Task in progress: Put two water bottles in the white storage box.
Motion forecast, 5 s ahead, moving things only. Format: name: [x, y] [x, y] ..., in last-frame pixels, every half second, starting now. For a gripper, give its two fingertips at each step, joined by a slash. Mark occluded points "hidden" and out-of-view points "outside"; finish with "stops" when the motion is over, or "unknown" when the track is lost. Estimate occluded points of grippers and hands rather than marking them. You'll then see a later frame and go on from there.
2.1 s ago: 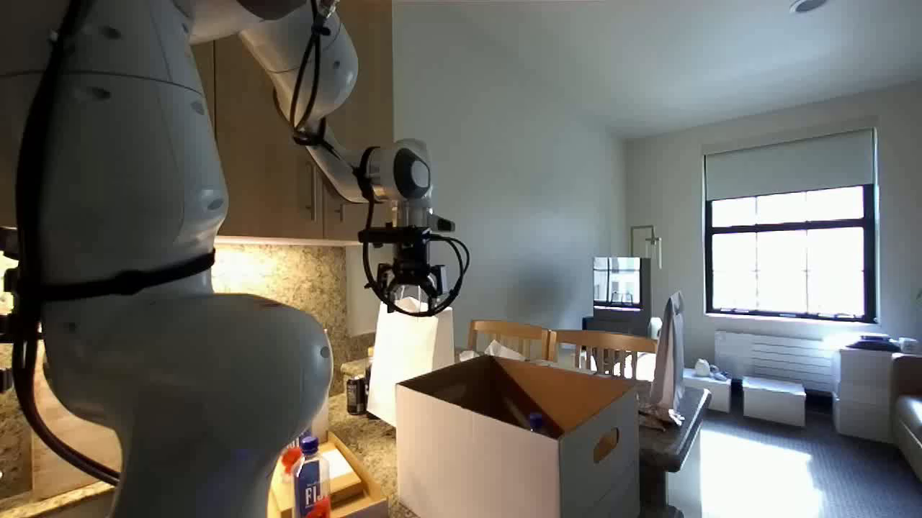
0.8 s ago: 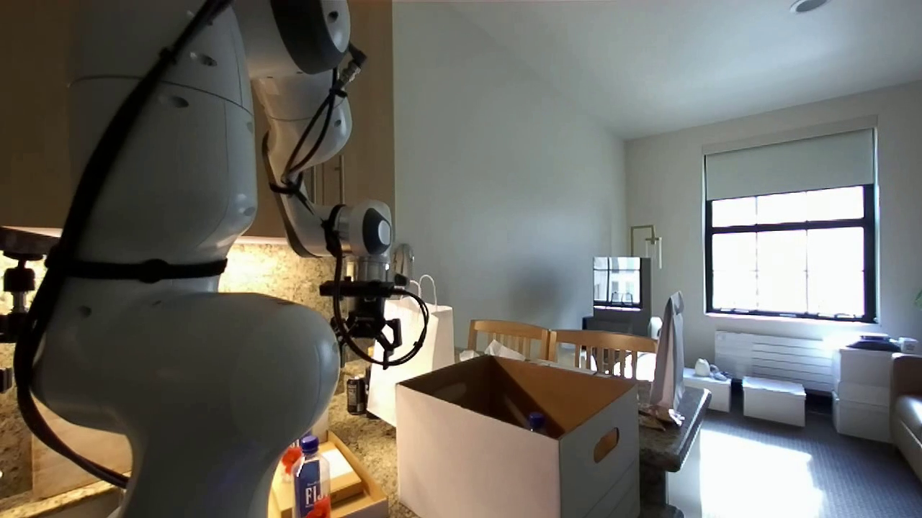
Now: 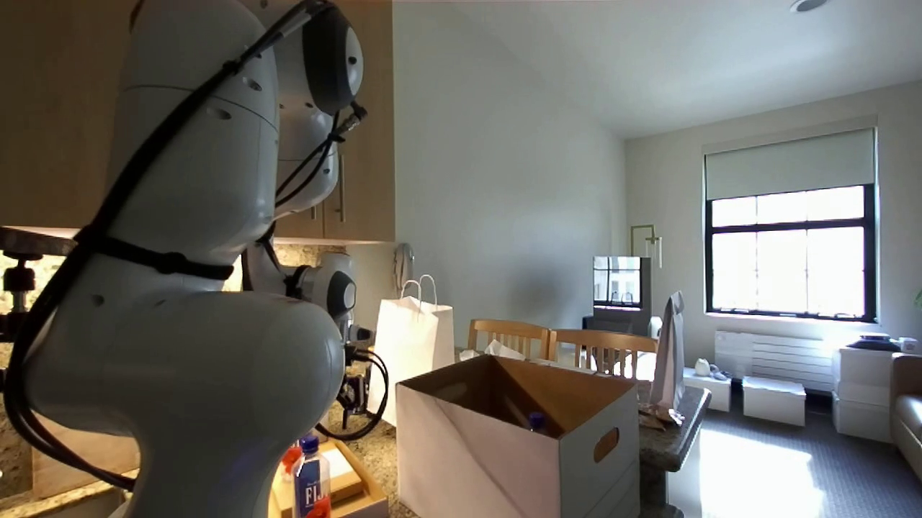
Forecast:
Fiji water bottle: [311, 488] [311, 488] [303, 489] [298, 491] [297, 492] [297, 492] [297, 492] [295, 488] [331, 444] [384, 365] [440, 280]
gripper: [343, 427]/[301, 425] [336, 451]/[295, 446] [322, 462]/[297, 458] [310, 458]/[306, 458] [319, 443]/[308, 441] [317, 442]/[288, 435] [308, 454]/[284, 447] [305, 455]/[291, 451] [334, 414]/[320, 412] [384, 310]/[369, 311] [442, 240]/[428, 241]

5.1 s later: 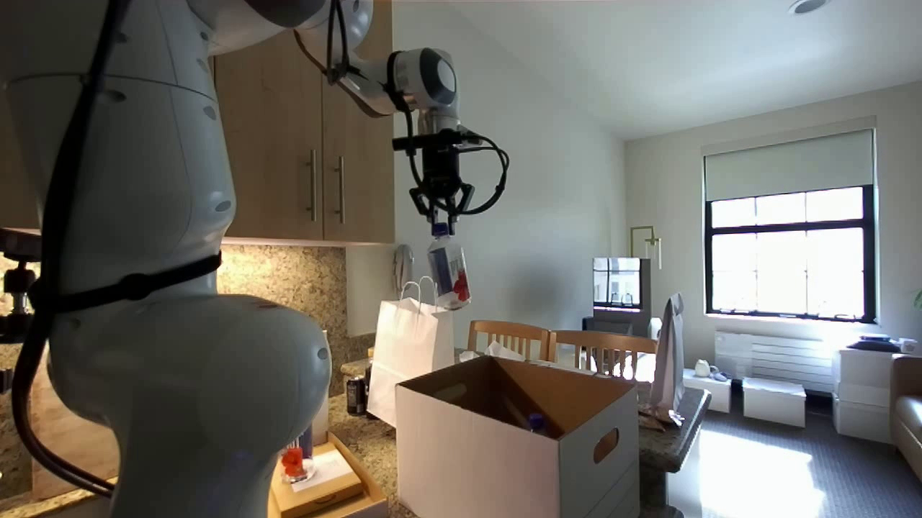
Fiji water bottle: [448, 269] [514, 269] [555, 304] [554, 315] [549, 350] [558, 375] [568, 401] [580, 418] [593, 435] hidden hidden
gripper: [450, 235]/[436, 236] [515, 233]/[502, 235] [561, 270]/[546, 271] [558, 273]/[544, 274] [554, 323]/[539, 321] [564, 339]/[551, 336] [574, 371]/[561, 368] [591, 396]/[577, 394] [602, 408]/[588, 405] [610, 410]/[587, 405] [617, 402]/[579, 393]

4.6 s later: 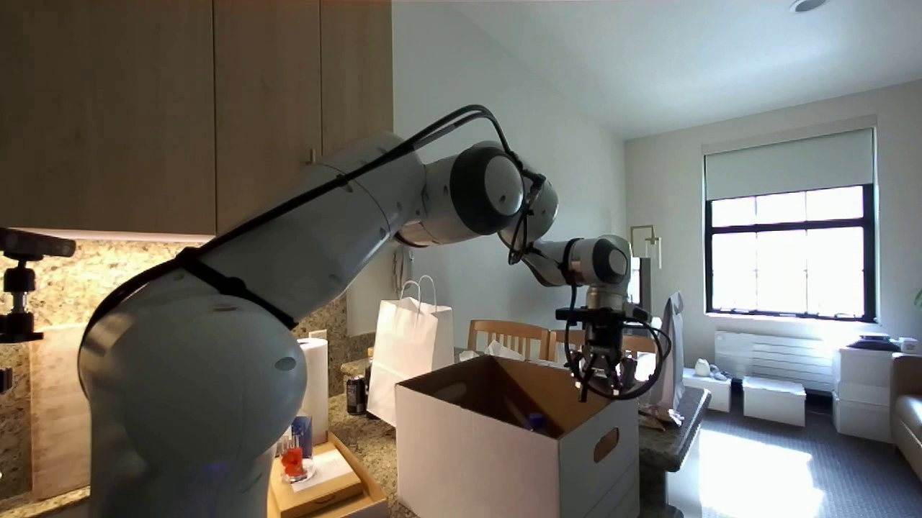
gripper: [611, 409]/[584, 403] [618, 399]/[579, 391] [600, 371]/[563, 364] [545, 316]/[511, 315] [449, 317]/[416, 319] [392, 358]/[359, 359] [373, 379]/[338, 380] [338, 392]/[303, 393] [332, 396]/[299, 398] [335, 389]/[304, 391] [326, 409]/[295, 406]

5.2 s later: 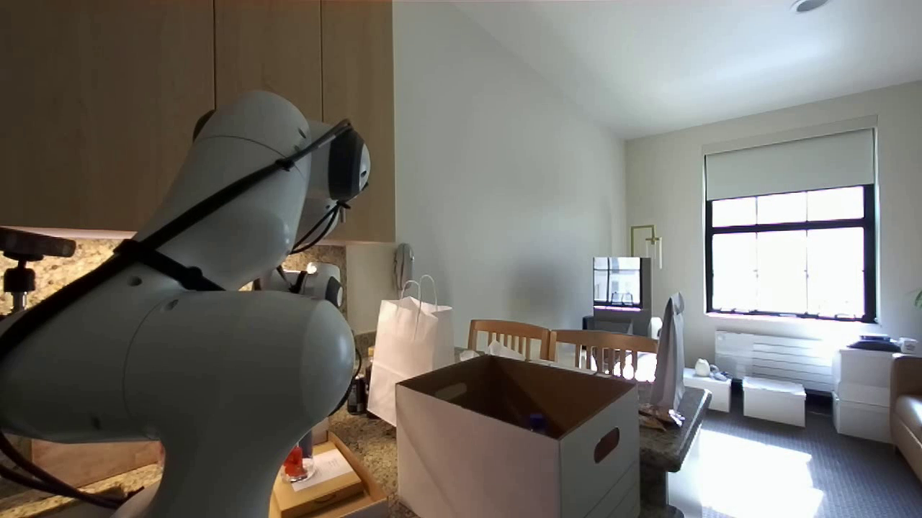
Fiji water bottle: [295, 442] [284, 442] [281, 445] [275, 446] hidden hidden hidden [362, 307] [453, 292] [512, 308] [544, 344]
gripper: [320, 414]/[294, 411] [300, 418]/[285, 416] [300, 417]/[268, 414] [283, 423]/[255, 420] [264, 419]/[251, 418] [271, 404]/[258, 403] [300, 344]/[289, 344] [357, 274]/[348, 274] [465, 243]/[456, 241] [507, 299]/[497, 295] [552, 345]/[539, 343]

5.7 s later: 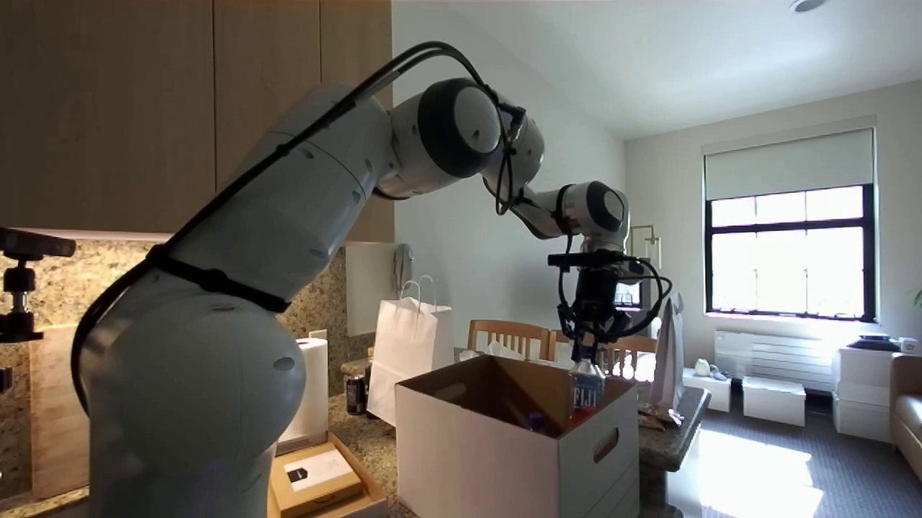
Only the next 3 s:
Fiji water bottle: [586, 391] [583, 409] [581, 426] hidden hidden hidden hidden
gripper: [593, 363]/[577, 361] [597, 383]/[580, 380] [591, 401]/[575, 398] [535, 434]/[523, 428] [515, 443]/[506, 436] [550, 421]/[524, 409] [561, 314]/[520, 311]

